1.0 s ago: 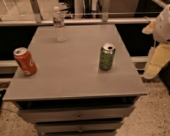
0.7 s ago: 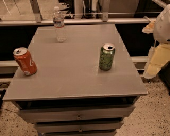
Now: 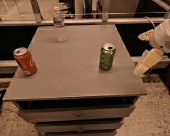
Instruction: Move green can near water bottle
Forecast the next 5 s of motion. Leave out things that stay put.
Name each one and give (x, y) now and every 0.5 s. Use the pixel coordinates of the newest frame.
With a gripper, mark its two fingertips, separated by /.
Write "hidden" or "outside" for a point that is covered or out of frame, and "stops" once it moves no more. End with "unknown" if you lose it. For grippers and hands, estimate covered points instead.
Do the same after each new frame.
green can: (107, 57) (107, 57) (107, 57) (107, 57) (107, 56) (108, 52) (111, 44) (109, 44) (104, 41) (96, 35) (88, 34)
robot gripper: (136, 73)/(139, 37) (119, 71)/(126, 41) (109, 70)/(117, 42) (102, 68)/(109, 43) (99, 62)/(105, 44) (100, 56)/(105, 42) (103, 48)/(108, 35) (101, 48)/(106, 35) (96, 45)/(101, 32) (88, 38)/(93, 27) (80, 36)/(85, 26)

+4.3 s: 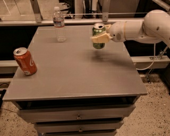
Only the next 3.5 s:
green can: (99, 36) (91, 34) (82, 33) (76, 31) (74, 31) (76, 31) (77, 31) (77, 31)
robot gripper: (91, 39)/(96, 27) (83, 37)/(88, 26) (75, 34)/(80, 25) (69, 32)/(73, 24) (67, 32)/(72, 23) (69, 32)/(74, 24) (72, 33)/(79, 23) (76, 35)/(87, 21)

